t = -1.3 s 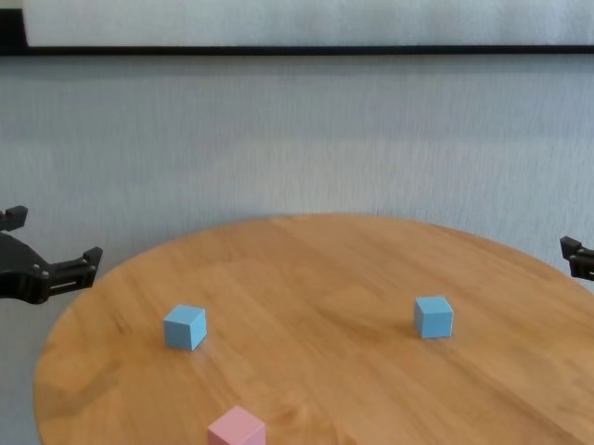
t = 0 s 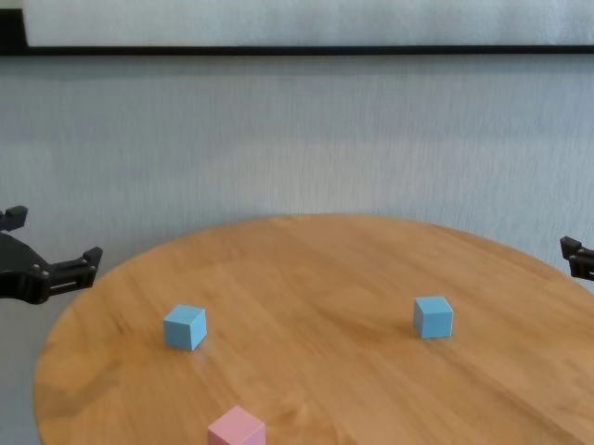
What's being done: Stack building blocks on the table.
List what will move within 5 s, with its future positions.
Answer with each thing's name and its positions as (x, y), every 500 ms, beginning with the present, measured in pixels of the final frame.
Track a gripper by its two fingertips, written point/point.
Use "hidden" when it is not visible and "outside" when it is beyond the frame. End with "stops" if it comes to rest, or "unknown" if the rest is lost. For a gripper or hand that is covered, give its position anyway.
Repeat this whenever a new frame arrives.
robot's left gripper: (24, 202)/(94, 239) (24, 202)/(94, 239) (25, 202)/(94, 239) (39, 199)/(104, 242) (81, 207)/(139, 258) (121, 224)/(174, 278) (148, 265)/(198, 320) (190, 292)/(237, 353) (208, 310)/(253, 374) (212, 334)/(256, 396) (225, 348)/(269, 409)

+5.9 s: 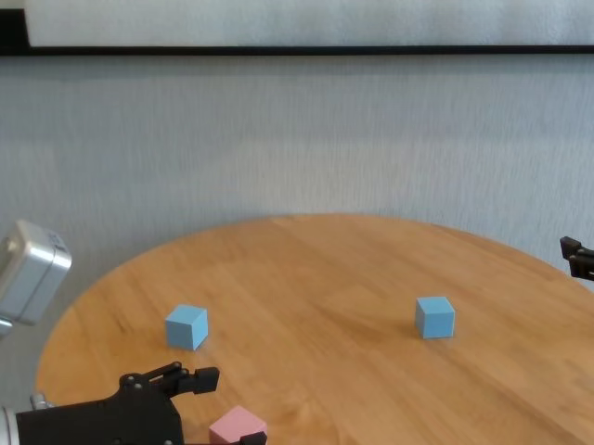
pink cube: (237, 435) (237, 435) (237, 434) (237, 434) (237, 433) (226, 411) (215, 389) (213, 367) (244, 345) (274, 323) (292, 315)
robot's left gripper: (225, 362)/(269, 420) (221, 369)/(264, 426) (218, 374)/(261, 429) (218, 377)/(261, 429) (221, 382)/(264, 433) (224, 388)/(262, 432) (225, 387)/(250, 415) (214, 344)/(232, 363) (228, 301)/(246, 320) (271, 290)/(288, 309) (301, 289)/(317, 308)

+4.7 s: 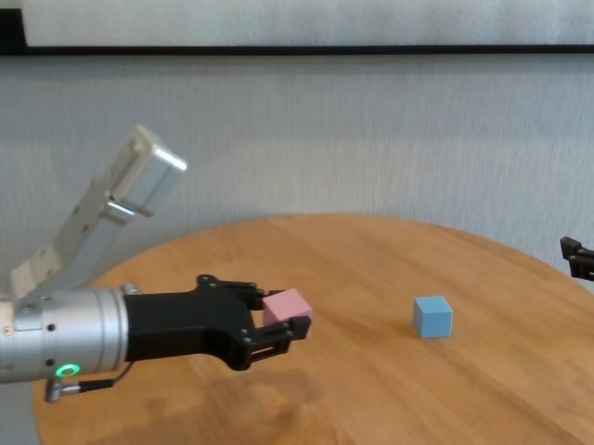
pink cube: (287, 314) (296, 316) (304, 320) (313, 335) (320, 348) (319, 354) (316, 359) stops
robot's left gripper: (286, 289)/(303, 309) (305, 289)/(321, 307) (307, 297)/(323, 314) (315, 312)/(331, 329) (322, 322)/(338, 340) (322, 328)/(338, 348) (314, 315)/(339, 344) (281, 272)/(318, 312) (225, 252)/(268, 295) (174, 251)/(218, 292) (160, 251)/(204, 292)
robot's right gripper: (558, 246)/outside (558, 246)/outside (558, 246)/outside (558, 246)/outside (558, 246)/outside (558, 246)/outside (558, 246)/outside (558, 246)/outside (558, 246)/outside (558, 245)/outside (531, 236)/outside

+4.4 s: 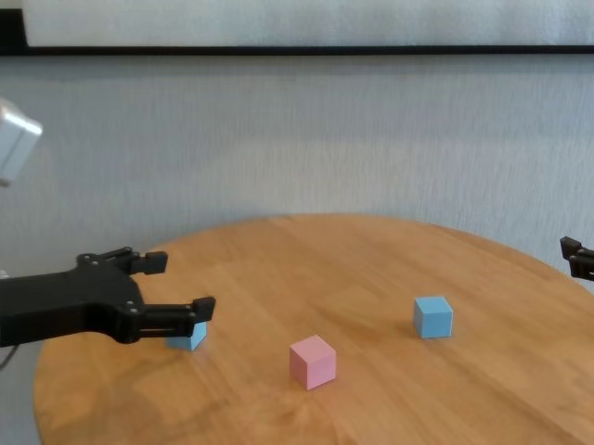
robot's left gripper: (182, 251)/(226, 292) (160, 250)/(205, 291) (163, 251)/(207, 292) stops
robot's right gripper: (558, 246)/outside (539, 237)/outside (495, 240)/(565, 210) (467, 274)/(537, 250) (450, 292)/(520, 274) (434, 296)/(504, 280) (416, 297)/(485, 282) (397, 293)/(465, 280) (386, 293)/(452, 281) (390, 300)/(456, 288) (392, 311)/(458, 299)

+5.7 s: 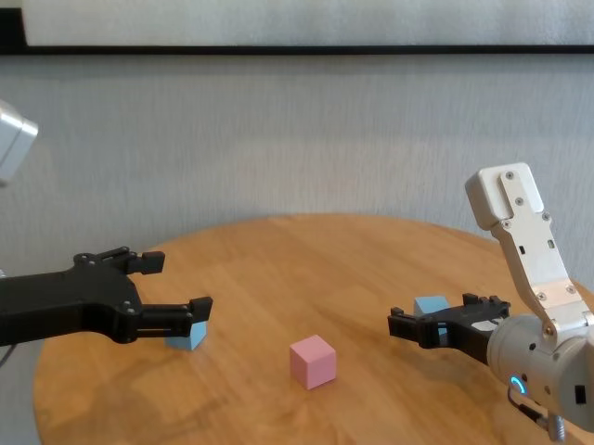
blue cube: (433, 317) (433, 317) (434, 317) (430, 308) (411, 279) (394, 291) (378, 302) (362, 312) (347, 320) (332, 330) (323, 331)
robot's right gripper: (389, 315)/(455, 303) (392, 316)/(455, 304) (401, 316)/(448, 307) (408, 311)/(436, 306) (395, 272)/(419, 265) (380, 247)/(403, 237) (362, 284)/(386, 273) (341, 318)/(365, 305) (325, 330)/(349, 316) (311, 339)/(334, 324) (299, 339)/(322, 325)

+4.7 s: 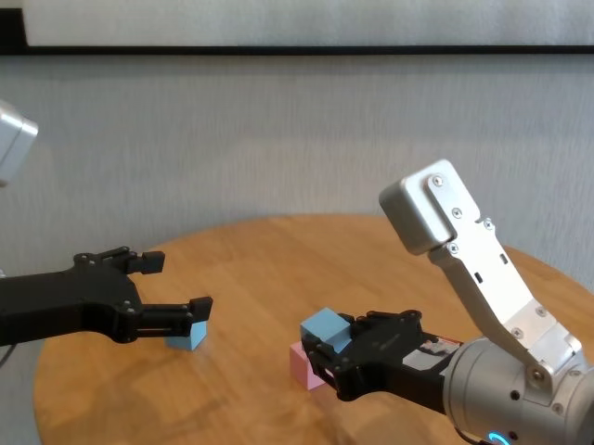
blue cube: (326, 335) (320, 329) (318, 327) (317, 327) (316, 326) (316, 329) (316, 333) stops
robot's right gripper: (305, 340)/(329, 326) (296, 338)/(320, 324) (293, 336)/(317, 323) (292, 334)/(316, 320) (292, 334)/(316, 321) (293, 337)/(316, 324) (291, 338)/(316, 324) (283, 338)/(322, 316) (293, 296)/(354, 267) (361, 250)/(427, 225) (399, 264)/(461, 239)

